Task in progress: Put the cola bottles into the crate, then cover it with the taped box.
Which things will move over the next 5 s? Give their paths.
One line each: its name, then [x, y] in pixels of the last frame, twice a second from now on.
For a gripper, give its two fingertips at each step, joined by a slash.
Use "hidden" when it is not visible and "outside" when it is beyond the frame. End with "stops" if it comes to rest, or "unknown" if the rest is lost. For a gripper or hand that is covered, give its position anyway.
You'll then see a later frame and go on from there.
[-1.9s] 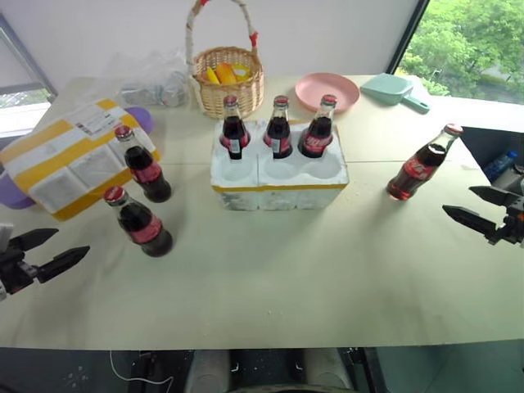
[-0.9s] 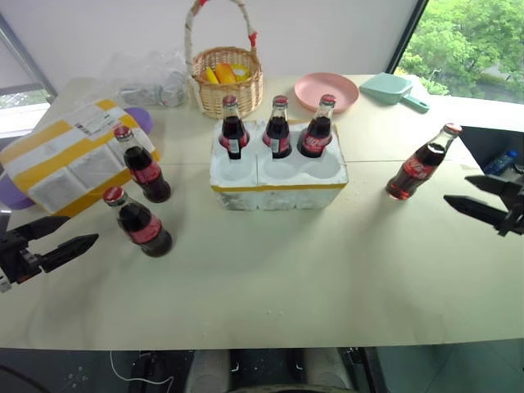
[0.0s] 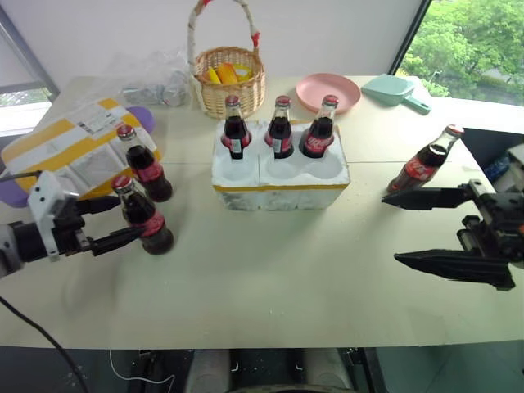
glass cola bottle: [144, 218] [150, 217] [158, 193] [260, 117] [288, 136] [293, 154] [286, 159] stops
glass cola bottle: [144, 167] [147, 165] [149, 164] [152, 163] [152, 163] [152, 163] [150, 163] [153, 162] [152, 161] [151, 161] [172, 98]
white foam box with yellow tape: [79, 158] [81, 155] [84, 153] stops
left gripper: [123, 200]/[146, 230] [140, 205]/[165, 231] [160, 185]/[187, 212] [267, 118]/[289, 142] [294, 136]/[311, 156] [296, 145]/[312, 174] [227, 161]/[245, 195] [133, 172]/[166, 189] [128, 162]/[163, 173] [148, 157]/[175, 164] [184, 99]/[210, 110]
right gripper: [381, 200]/[393, 256] [382, 197]/[392, 252] [384, 192]/[391, 246] [378, 183]/[378, 233] [381, 180]/[378, 228] [389, 169]/[381, 214] [380, 175]/[369, 215] [371, 169]/[363, 208] [371, 166]/[363, 205] [375, 166]/[366, 204] [377, 167]/[366, 205]

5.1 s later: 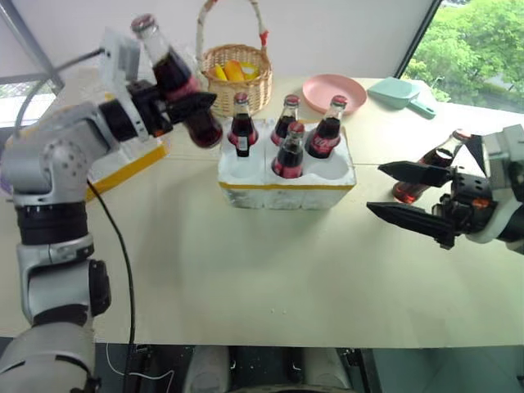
glass cola bottle: [178, 83] [239, 138] [240, 155] [243, 159] [243, 159] [242, 159] [241, 159] [234, 158] stops
glass cola bottle: [427, 169] [427, 169] [427, 169] [427, 169] [427, 169] [429, 169] [431, 169] [416, 92] [341, 123] [336, 135] [330, 148]
left gripper: [192, 85]/[218, 97] [248, 141]/[265, 156] [232, 140]/[250, 166] [219, 153]/[235, 186] [221, 161]/[238, 193] [225, 161]/[243, 194] [228, 160]/[246, 195] [232, 162]/[249, 197] [224, 162]/[244, 196] [218, 159]/[238, 193] [212, 158]/[232, 192]
right gripper: [377, 167]/[366, 205] [380, 169]/[366, 204] [387, 173]/[369, 204] [445, 186]/[415, 193] [454, 176]/[423, 176] [443, 166]/[417, 168] [437, 157]/[415, 165] [416, 84]/[391, 97] [342, 117]/[323, 132] [342, 123]/[322, 144] [342, 132]/[320, 157]

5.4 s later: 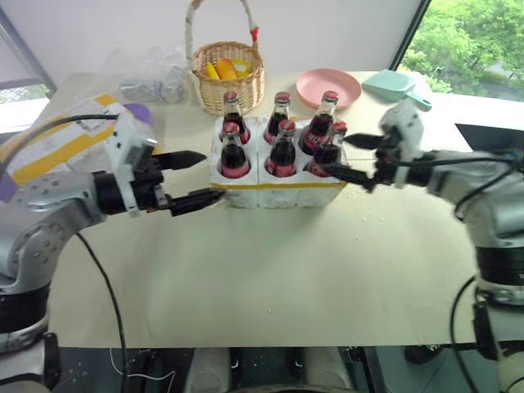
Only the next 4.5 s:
white foam box with yellow tape: [76, 154] [76, 154] [70, 157] [73, 155] [66, 144] [86, 117] [164, 47] [272, 75] [296, 90] [296, 96]
left gripper: [207, 156]/[228, 192] [51, 214]/[85, 237] [14, 203]/[40, 219] [24, 189]/[44, 201] [28, 178]/[46, 187] [40, 145]/[57, 154] [91, 63]/[107, 76] [190, 80]/[201, 93] [218, 91]/[228, 104] [223, 92]/[233, 105]
right gripper: [342, 139]/[319, 168] [375, 120]/[359, 156] [363, 124]/[348, 160] [362, 122]/[346, 158] [367, 117]/[348, 151] [375, 126]/[357, 160] [385, 133]/[366, 167] [386, 138]/[366, 170] [391, 142]/[370, 172] [394, 141]/[372, 170]

